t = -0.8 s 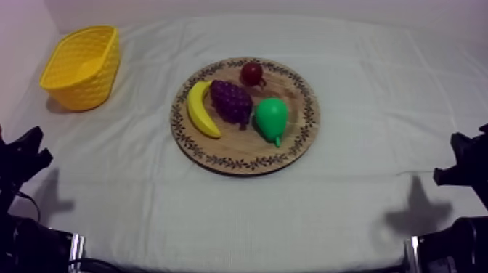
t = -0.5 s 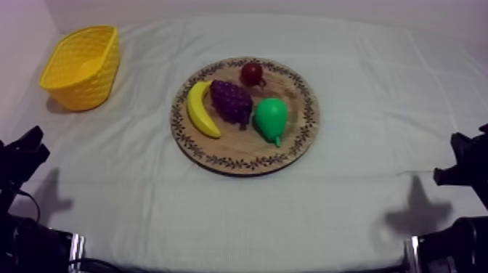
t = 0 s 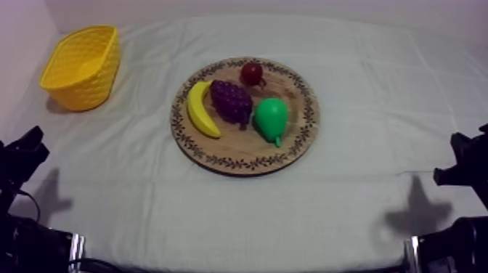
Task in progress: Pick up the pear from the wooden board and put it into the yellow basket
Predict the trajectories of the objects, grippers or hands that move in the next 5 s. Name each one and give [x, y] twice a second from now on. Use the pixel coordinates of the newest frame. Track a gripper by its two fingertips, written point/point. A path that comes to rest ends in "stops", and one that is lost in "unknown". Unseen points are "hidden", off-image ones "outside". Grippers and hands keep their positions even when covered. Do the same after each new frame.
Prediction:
robot's left gripper: [43, 137]/[43, 137] [43, 137]/[43, 137] [41, 137]/[41, 137] [33, 117]/[33, 117] [25, 49]/[25, 49] outside outside [225, 26]/[232, 26] [228, 59]/[276, 63] [240, 79]/[300, 87] [246, 96]/[299, 104]

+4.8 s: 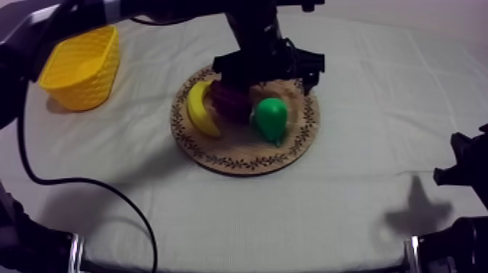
green toy pear: [271, 120] [271, 120] [271, 120] [274, 119] [271, 80] [215, 5] hidden [71, 11] [85, 52] [94, 76] [96, 72]
robot's left gripper: [245, 91]/[301, 99] [247, 101]/[298, 108] [242, 117]/[289, 122] [256, 116]/[288, 120] [252, 83]/[286, 84] [174, 2]/outside outside [60, 21]/[90, 9] [64, 40]/[105, 24] [43, 19]/outside outside

